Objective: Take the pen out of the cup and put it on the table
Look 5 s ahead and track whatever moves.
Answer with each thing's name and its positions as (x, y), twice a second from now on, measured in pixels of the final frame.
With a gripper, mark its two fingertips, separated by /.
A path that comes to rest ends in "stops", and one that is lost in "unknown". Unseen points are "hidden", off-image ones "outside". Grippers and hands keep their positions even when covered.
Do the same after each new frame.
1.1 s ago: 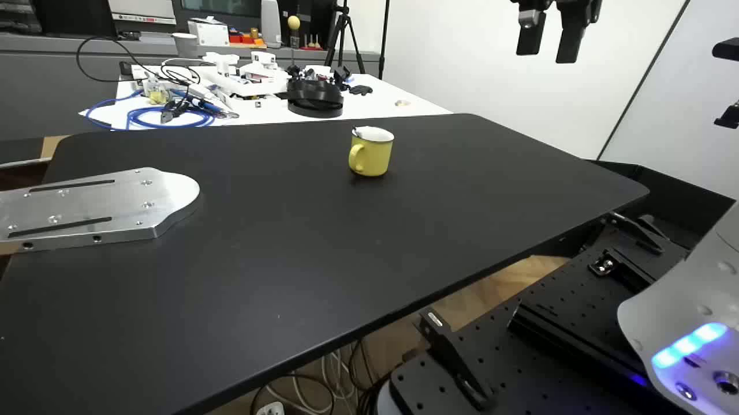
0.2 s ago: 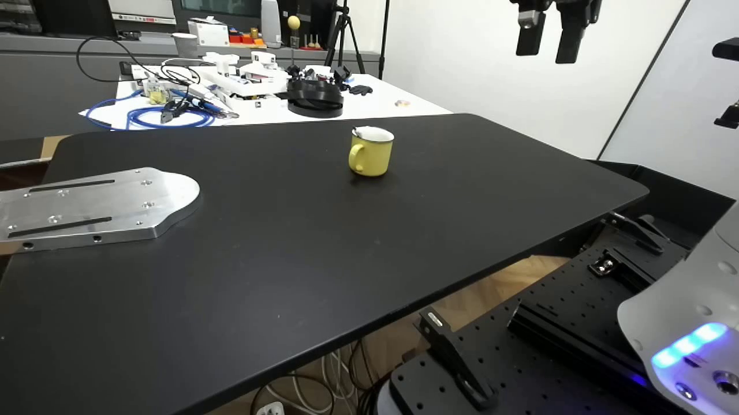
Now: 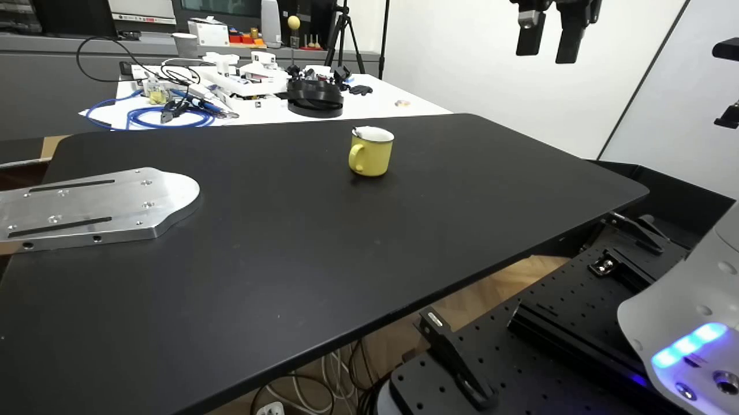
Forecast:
gripper: (561, 63)/(526, 56) (537, 71)/(500, 64) (478, 77)/(439, 66) (417, 75)/(377, 58) (385, 93)/(349, 78) (367, 118)/(334, 107) (361, 118)/(330, 108) (363, 124)/(331, 116) (364, 129)/(333, 121) (355, 136)/(337, 132) (349, 139)/(341, 137)

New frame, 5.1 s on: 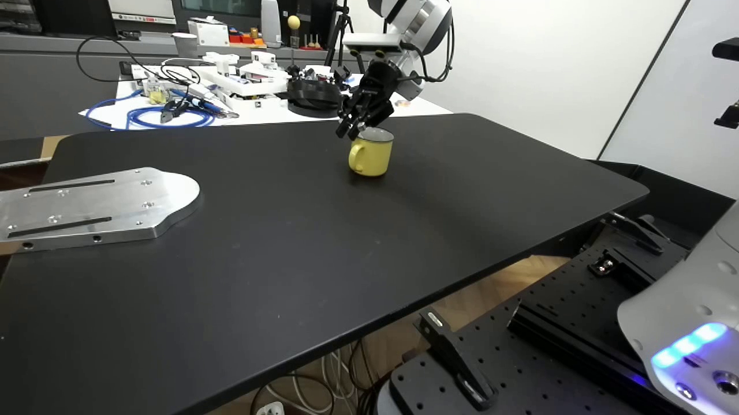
black and white pen: (366, 148) (366, 148) (365, 148) (364, 145) (359, 121) (360, 91) (391, 84) (432, 103) (454, 136) (461, 160) (464, 162)
gripper: (351, 139)/(340, 137) (364, 137)/(339, 132) (356, 138)/(346, 135) (352, 135)/(348, 134) (347, 108)/(343, 107) (343, 70)/(338, 69) (381, 73)/(376, 72) (428, 107)/(423, 106) (448, 146)/(444, 145) (455, 157)/(441, 153) (456, 119)/(427, 109)

